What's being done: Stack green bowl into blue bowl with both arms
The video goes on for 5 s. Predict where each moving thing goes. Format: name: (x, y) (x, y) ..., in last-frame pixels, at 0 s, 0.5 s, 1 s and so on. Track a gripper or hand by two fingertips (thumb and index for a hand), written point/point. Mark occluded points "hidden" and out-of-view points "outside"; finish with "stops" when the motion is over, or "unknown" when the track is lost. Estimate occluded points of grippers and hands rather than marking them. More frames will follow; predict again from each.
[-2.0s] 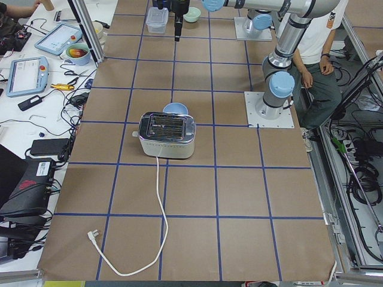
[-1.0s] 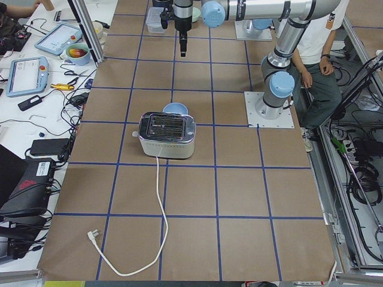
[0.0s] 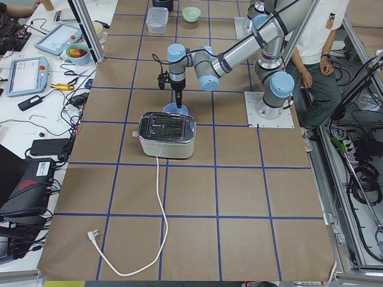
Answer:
blue bowl: (175, 112) (175, 112) (174, 101) (171, 81) (174, 68) (178, 57) stops
hand on the left: (312, 83)/(309, 88) (312, 83)/(309, 88) (312, 83)/(309, 88) (312, 83)/(309, 88) (312, 83)/(309, 88) (314, 77)/(312, 82) (339, 16)/(345, 16) outside outside outside outside
robot's left gripper: (179, 108)/(179, 96) (177, 111)/(177, 102) (175, 106)/(175, 105) (171, 77)/(172, 76) (177, 52)/(177, 52) (178, 50)/(178, 49) (168, 46)/(169, 37) (167, 53)/(170, 41) (177, 46)/(180, 34) (180, 46)/(181, 34) (182, 45)/(183, 33)
robot's right gripper: outside outside outside outside outside outside outside outside (191, 7)/outside (195, 12)/(195, 6) (197, 14)/(197, 11)

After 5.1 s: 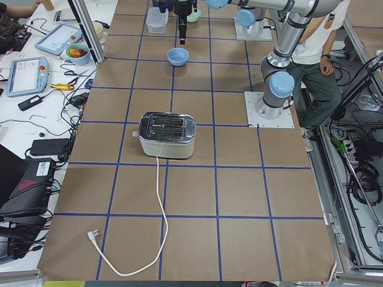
green bowl: (191, 14) (192, 14) (187, 22) (184, 32) (183, 43) (181, 48) (179, 52) stops
hand on the left: outside outside outside outside (312, 83)/(309, 88) (312, 83)/(309, 88) (312, 83)/(309, 88) (312, 83)/(309, 88) (312, 83)/(309, 88) (316, 76)/(315, 81) (323, 65)/(325, 69)
robot's right gripper: (197, 14)/(197, 12) (195, 12)/(195, 12) (187, 17)/(187, 17) (185, 30)/(185, 30) (186, 41)/(187, 40) (183, 45)/(183, 44) (182, 47)/(182, 47) (180, 43)/(181, 38) (178, 18)/(180, 10) outside outside

